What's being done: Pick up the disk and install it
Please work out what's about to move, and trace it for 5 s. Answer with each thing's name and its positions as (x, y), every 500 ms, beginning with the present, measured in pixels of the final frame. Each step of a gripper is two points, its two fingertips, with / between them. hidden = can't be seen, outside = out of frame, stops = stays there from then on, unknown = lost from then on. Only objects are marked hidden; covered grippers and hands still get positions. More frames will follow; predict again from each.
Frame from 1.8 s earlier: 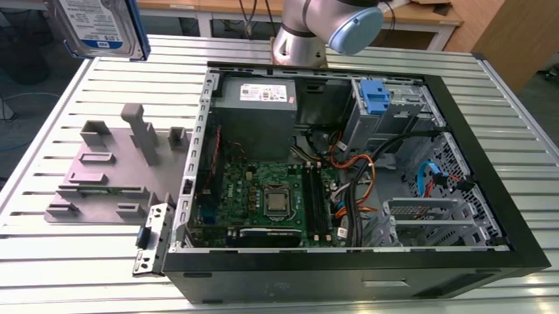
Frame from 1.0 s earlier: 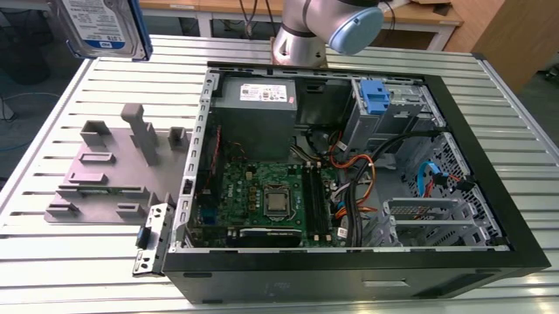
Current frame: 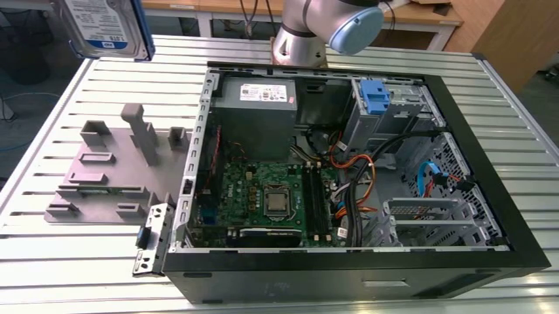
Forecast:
hard disk in blue caddy: (98, 7) (99, 8) (100, 8) (101, 8) (102, 8) (104, 8) (105, 8) (106, 8) stops

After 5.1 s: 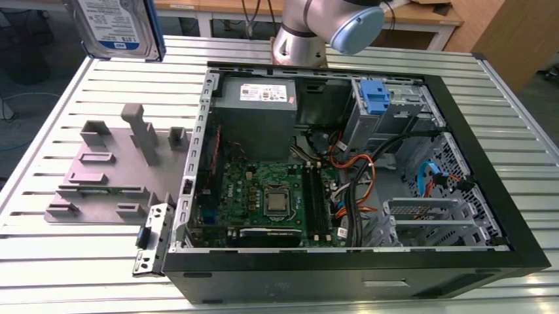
hard disk in blue caddy: (111, 8) (114, 9) (117, 9) (122, 9) (128, 9) (132, 9) (137, 9) (141, 10) (143, 10) (145, 10) (148, 10)

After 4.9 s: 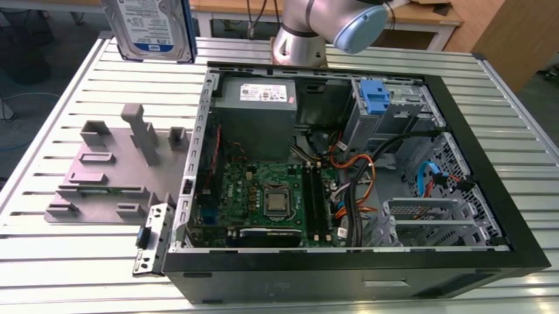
hard disk in blue caddy: (147, 10) (152, 10) (157, 10) (163, 10) (168, 11) (175, 11) (181, 11) (187, 11) (193, 12) (197, 12) (202, 12)

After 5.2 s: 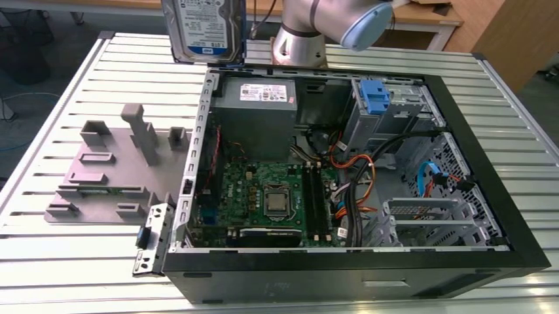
hard disk in blue caddy: (204, 12) (210, 13) (216, 13) (222, 13) (229, 14) (236, 14) (243, 15) (249, 15) (255, 16) (259, 17) (264, 18)

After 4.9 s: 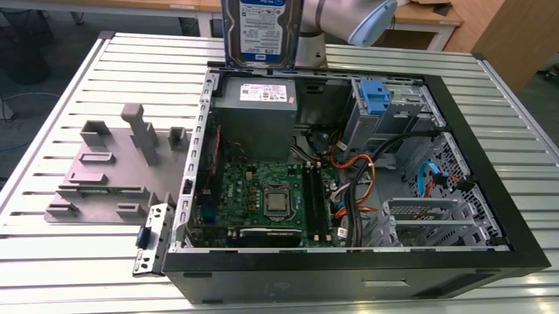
hard disk in blue caddy: (263, 17) (268, 18) (273, 19) (278, 19) (283, 20) (289, 21) (295, 22) (301, 23) (308, 24) (314, 25) (321, 25)
gripper: outside outside outside outside outside outside outside outside outside outside/(326, 0) outside/(333, 1)

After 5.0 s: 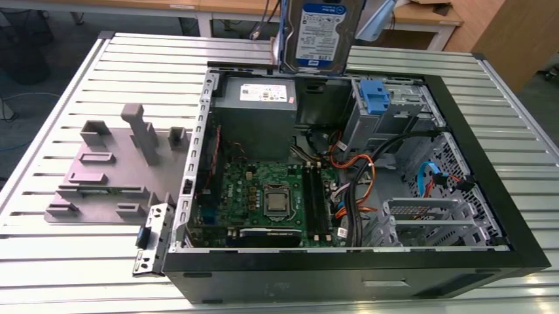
hard disk in blue caddy: (321, 25) (327, 27) (332, 28) (335, 30) (336, 32) (338, 35) (340, 37) (341, 39) (343, 42) (344, 45) (345, 49)
gripper: outside/(333, 1) outside/(341, 3) outside/(345, 4) outside/(347, 6) outside/(348, 9) (348, 2)/(350, 11) (350, 4)/(352, 14) (352, 7)/(355, 17) (354, 10)/(356, 20) (355, 13)/(358, 23) (356, 17)/(359, 27)

